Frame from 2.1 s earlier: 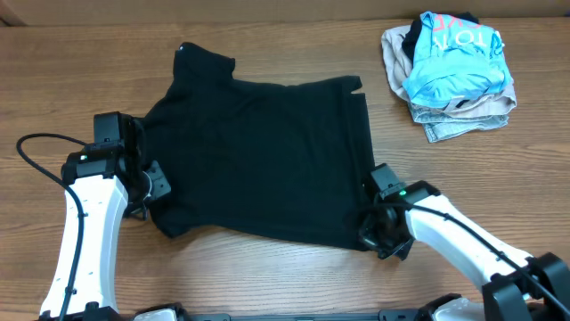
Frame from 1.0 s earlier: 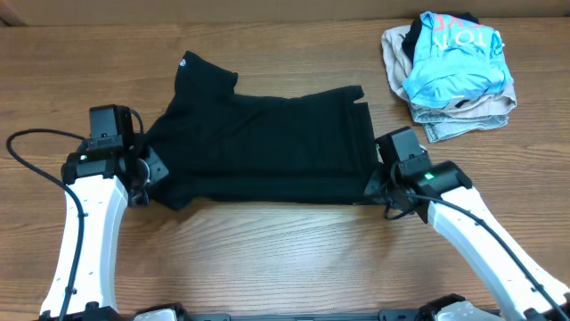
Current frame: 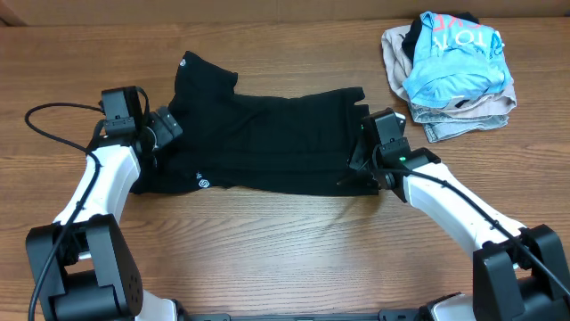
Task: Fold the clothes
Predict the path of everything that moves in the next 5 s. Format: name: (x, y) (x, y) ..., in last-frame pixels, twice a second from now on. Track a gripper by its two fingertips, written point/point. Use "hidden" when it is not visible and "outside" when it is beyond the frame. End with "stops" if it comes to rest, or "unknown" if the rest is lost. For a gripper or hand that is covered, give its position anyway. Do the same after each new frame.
robot's left gripper: (136, 145)/(170, 122) (134, 75)/(178, 65) (162, 32)/(202, 33) (177, 47)/(210, 50) (191, 61)/(208, 62) (200, 67)/(200, 67) (185, 39)/(186, 39) (185, 44)/(185, 44) (184, 47)/(185, 47) (178, 65)/(178, 65) (165, 94)/(165, 94)
robot's right gripper: (357, 151)/(378, 157) (352, 95)/(389, 97) (376, 77)/(414, 77) (370, 85)/(403, 84) (369, 85)/(400, 84) (369, 62)/(392, 62) (350, 80)/(373, 80) (346, 94)/(369, 95) (356, 96)/(362, 96) (375, 92)/(375, 92) (381, 110)/(381, 110)

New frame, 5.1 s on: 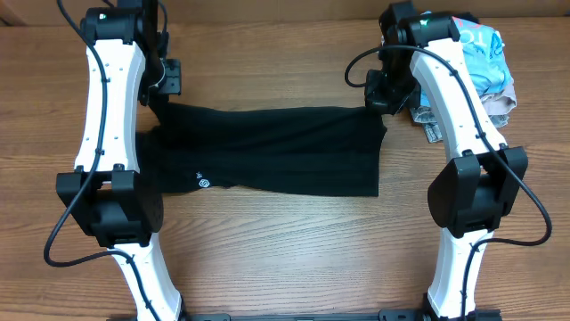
black t-shirt: (256, 150) (255, 161) (252, 161) (249, 161) (271, 161) (312, 160) (282, 160) stops
robot's left gripper: (162, 100)/(162, 100) (164, 155)/(171, 155) (145, 148)/(185, 150) (129, 67)/(176, 67) (131, 61)/(178, 61) (125, 59)/(175, 60) (125, 59)/(174, 60) (127, 59)/(176, 59) (131, 66)/(180, 65) (128, 78)/(175, 76) (167, 130)/(203, 128)
robot's right gripper: (381, 113)/(381, 113) (375, 154)/(385, 155) (363, 151)/(391, 156) (355, 168)/(372, 172) (381, 173)/(381, 174) (422, 155)/(423, 155) (343, 144)/(350, 145) (307, 134)/(334, 138) (333, 141)/(365, 146) (347, 151)/(394, 161) (342, 149)/(387, 157)

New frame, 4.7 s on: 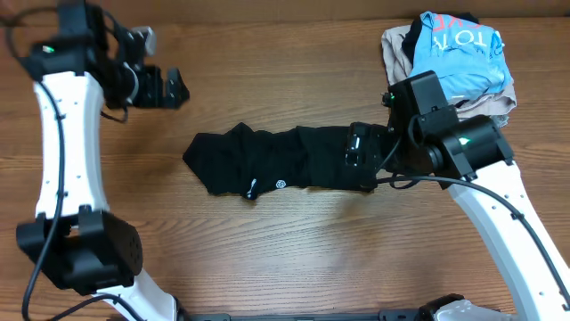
black t-shirt: (281, 160) (281, 160) (283, 160) (284, 160) (263, 156) (250, 145) (260, 137) (284, 148) (291, 151) (297, 154) (293, 149)
robot's left gripper: (149, 101)/(189, 99) (176, 139)/(211, 141) (183, 148)/(218, 153) (217, 154)/(228, 158) (199, 136)/(199, 136) (189, 113)/(189, 113) (233, 94)/(233, 94) (296, 121)/(296, 122) (316, 124)/(316, 125) (319, 144)/(346, 159) (212, 4)/(257, 11)
robot's right gripper: (345, 149)/(391, 158) (341, 150)/(386, 158) (341, 151)/(386, 159) (343, 152)/(384, 159) (346, 135)/(346, 135) (311, 152)/(311, 152) (306, 159)/(306, 159) (325, 143)/(325, 143) (419, 112)/(420, 112) (430, 113)/(431, 114) (373, 96)/(393, 101)

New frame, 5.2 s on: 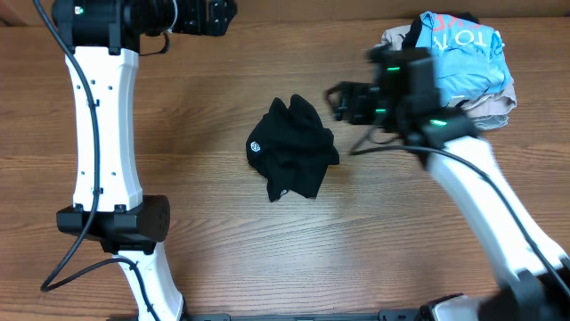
black t-shirt: (292, 147) (294, 149) (298, 151) (313, 168) (316, 171) (319, 173) (319, 172) (315, 181) (310, 193) stops
robot's left gripper: (188, 6)/(233, 10) (179, 10)/(226, 15) (174, 9)/(222, 16) (168, 8)/(217, 16) (166, 8)/(215, 16) (163, 7)/(212, 16) (161, 7)/(211, 16) (155, 6)/(206, 16) stops
robot's right gripper: (323, 97)/(354, 98) (315, 121)/(325, 120) (329, 144)/(329, 144) (346, 197)/(349, 197) (337, 160)/(359, 162) (318, 144)/(339, 146) (328, 161)/(329, 161) (307, 203)/(309, 203) (303, 217)/(325, 217) (329, 190)/(349, 193) (352, 174)/(352, 174)

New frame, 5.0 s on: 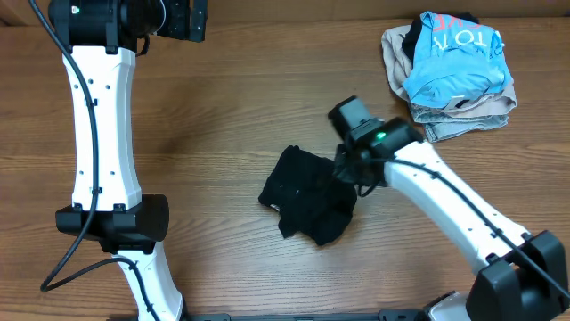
black t-shirt: (309, 194) (320, 193) (320, 193) (320, 193) (318, 194) (310, 171) (294, 150) (291, 149) (288, 150) (271, 147) (314, 81)
robot's left gripper: (153, 6)/(205, 16) (156, 13)/(207, 23) (233, 71)/(270, 85) (293, 146)/(318, 172) (297, 184)/(320, 214) (284, 156)/(313, 183) (265, 121)/(298, 146) (243, 51)/(287, 71) (213, 55)/(258, 71) (212, 55)/(258, 71) (184, 49)/(232, 57)
robot's right gripper: (356, 173)/(356, 173) (361, 169)/(383, 176) (376, 117)/(417, 135) (420, 112)/(458, 135) (420, 111)/(459, 132) (418, 111)/(456, 132) (387, 98)/(423, 116) (312, 123)/(348, 128) (295, 143)/(324, 148) (277, 136)/(279, 137) (327, 69)/(329, 71)

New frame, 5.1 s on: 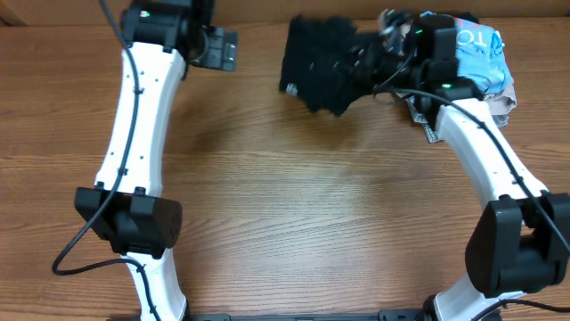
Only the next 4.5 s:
black t-shirt: (326, 64) (409, 34) (447, 28) (453, 36) (456, 38) stops
robot's right gripper: (341, 50)/(343, 52) outside/(444, 2) (486, 16)/(486, 20) (485, 26)/(486, 56) (509, 62)/(531, 92) (464, 155)/(498, 186) (464, 156)/(499, 187) (440, 146)/(491, 153) (407, 171)/(452, 170) (401, 184)/(444, 181)

